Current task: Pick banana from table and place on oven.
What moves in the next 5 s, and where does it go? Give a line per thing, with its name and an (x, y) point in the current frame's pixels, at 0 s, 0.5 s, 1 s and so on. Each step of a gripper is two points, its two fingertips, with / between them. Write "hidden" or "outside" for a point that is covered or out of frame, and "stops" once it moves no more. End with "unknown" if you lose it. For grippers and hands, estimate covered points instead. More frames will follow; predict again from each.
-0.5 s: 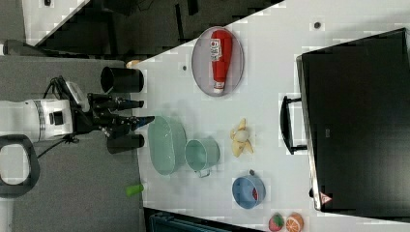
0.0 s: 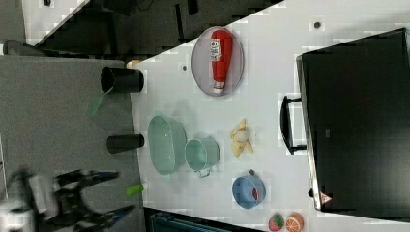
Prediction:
peeled plush banana: (241, 137) (241, 137) (241, 137) (241, 137) (240, 135) (240, 134) (221, 133) (176, 135) (144, 137) (188, 137) (247, 134)
black robot gripper: (120, 174)/(135, 207) (156, 157)/(171, 184) (192, 139)/(207, 161) (223, 131)/(237, 150) (227, 135)/(240, 149) (230, 139)/(241, 148) (215, 142)/(225, 148) (170, 146)/(182, 152) (140, 149)/(153, 156) (179, 149)/(193, 156) (237, 149)/(252, 156)

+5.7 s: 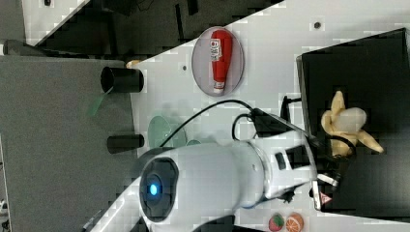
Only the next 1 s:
black robot gripper: (335, 147)/(353, 156) (282, 144)/(306, 158) (230, 141)/(260, 161)

